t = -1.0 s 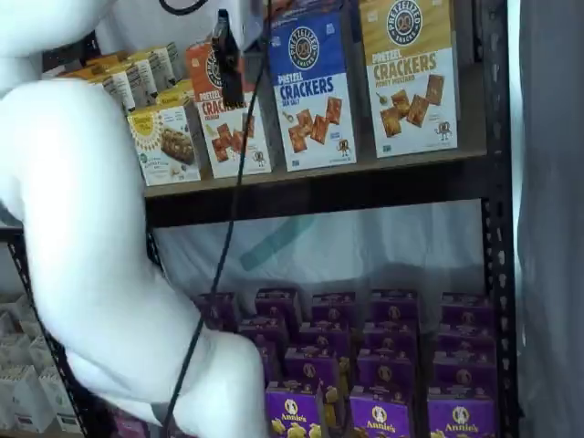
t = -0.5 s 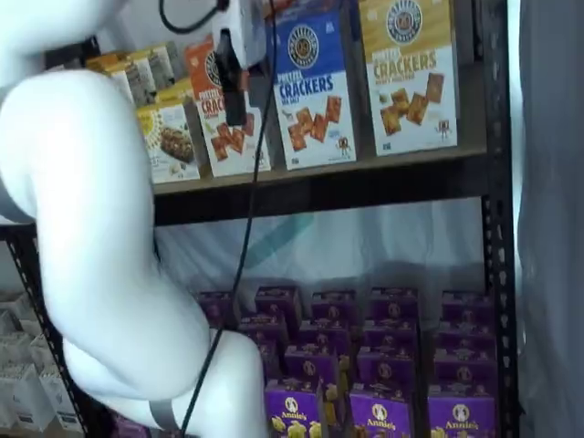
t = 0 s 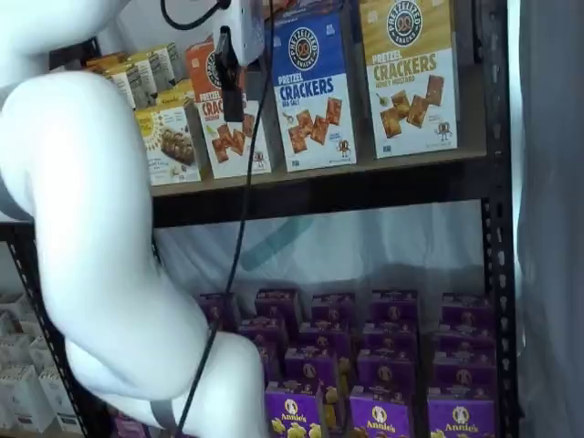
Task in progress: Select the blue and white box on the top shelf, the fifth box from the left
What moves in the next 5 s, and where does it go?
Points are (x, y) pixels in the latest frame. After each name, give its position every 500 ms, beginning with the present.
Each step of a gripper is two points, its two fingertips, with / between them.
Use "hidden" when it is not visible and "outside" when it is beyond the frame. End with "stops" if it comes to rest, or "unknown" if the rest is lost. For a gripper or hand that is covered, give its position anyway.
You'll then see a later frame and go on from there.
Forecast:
robot gripper: (234, 120)/(255, 99) (226, 106)/(248, 80) (219, 86)/(242, 57) (219, 61)/(243, 32) (227, 44)/(250, 18) (247, 42)/(267, 19) (267, 45)/(283, 24) (281, 49)/(295, 30) (287, 55)/(301, 37) (293, 60)/(305, 43) (295, 62)/(307, 46)

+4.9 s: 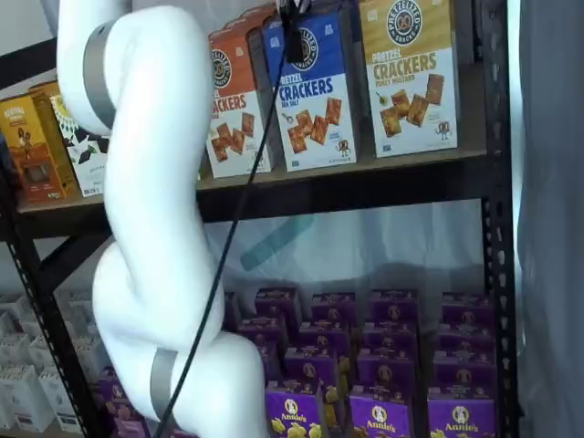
blue and white pretzel crackers box: (313, 89) (313, 89) (312, 89) (312, 89) (311, 90) (309, 92) (303, 93) (295, 102) (290, 134) (285, 166) (282, 185)
robot gripper: (295, 62)/(307, 46) (295, 64)/(307, 48) (296, 65)/(304, 54) (297, 66)/(303, 57) (296, 65)/(302, 58) (294, 64)/(299, 57) (288, 64)/(294, 57) (279, 73)/(285, 64) (273, 107)/(280, 97) (267, 141)/(274, 131) (264, 162)/(271, 151)

